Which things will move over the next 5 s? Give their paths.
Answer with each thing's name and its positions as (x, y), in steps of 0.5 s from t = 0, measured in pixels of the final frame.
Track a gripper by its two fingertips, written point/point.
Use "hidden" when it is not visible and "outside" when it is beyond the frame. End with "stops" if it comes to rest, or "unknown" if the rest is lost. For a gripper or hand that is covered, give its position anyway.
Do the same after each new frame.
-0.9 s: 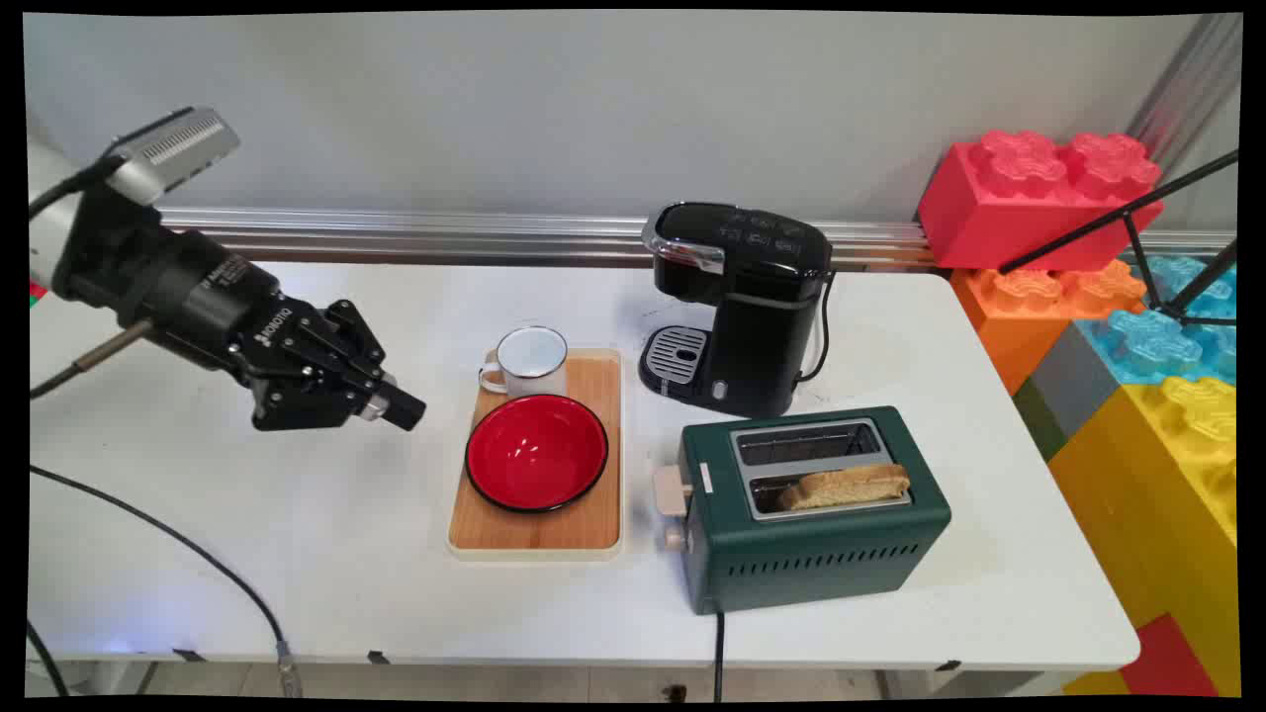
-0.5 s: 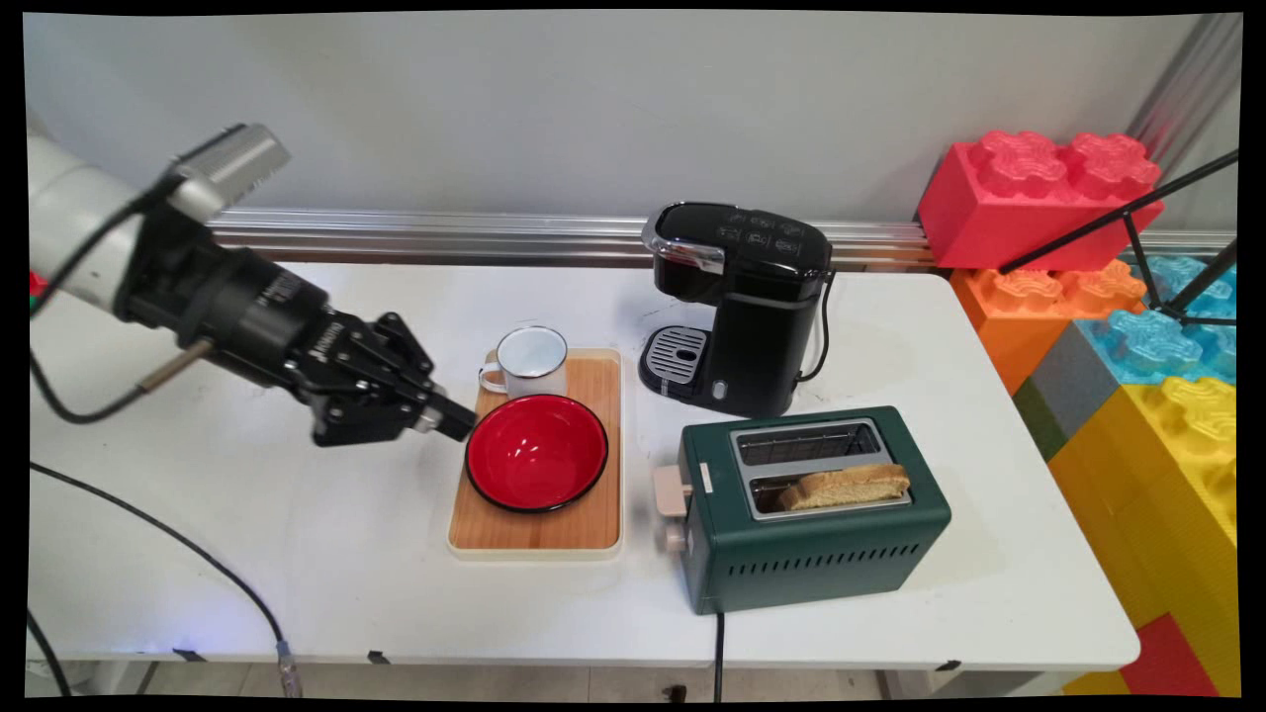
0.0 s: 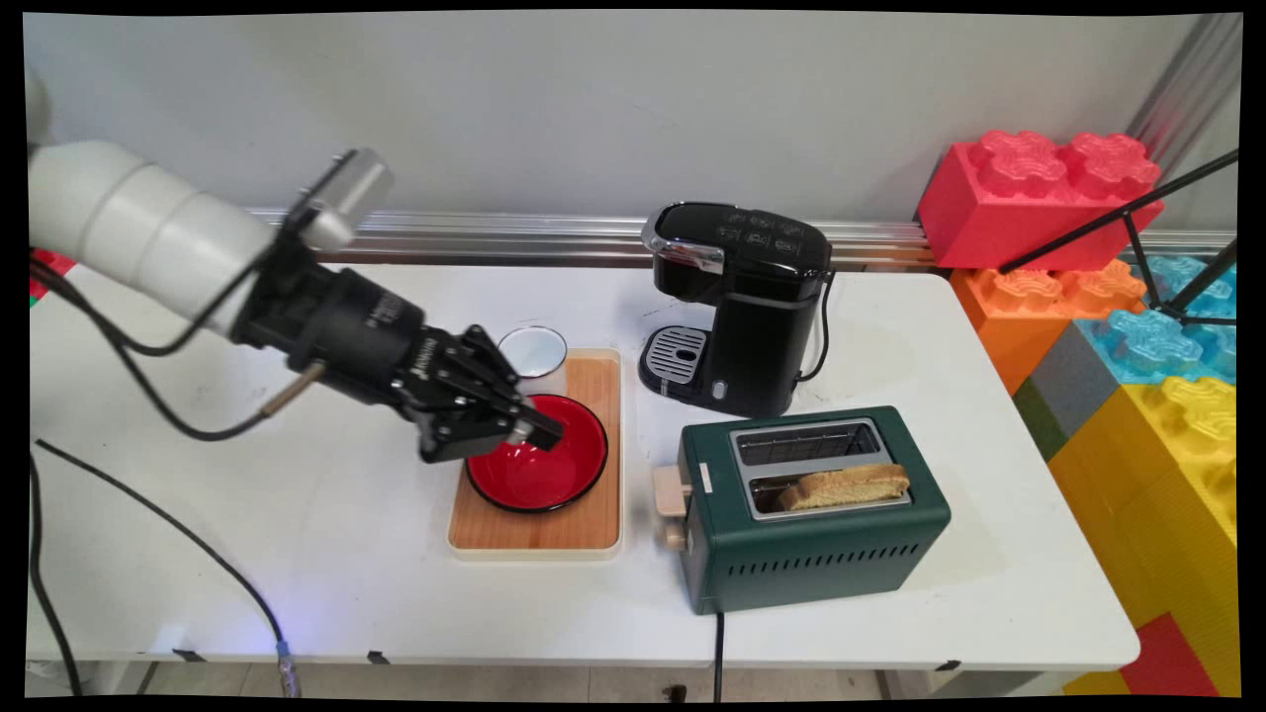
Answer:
black robot gripper: (550, 443)/(558, 429) (617, 452)/(625, 438) (629, 462)/(638, 448) (637, 471)/(647, 457) (643, 475)/(653, 461) (656, 480)/(664, 466) (661, 489)/(669, 475) (662, 495)/(670, 481) (663, 502)/(671, 488) (661, 510)/(669, 497) (660, 517)/(668, 503)

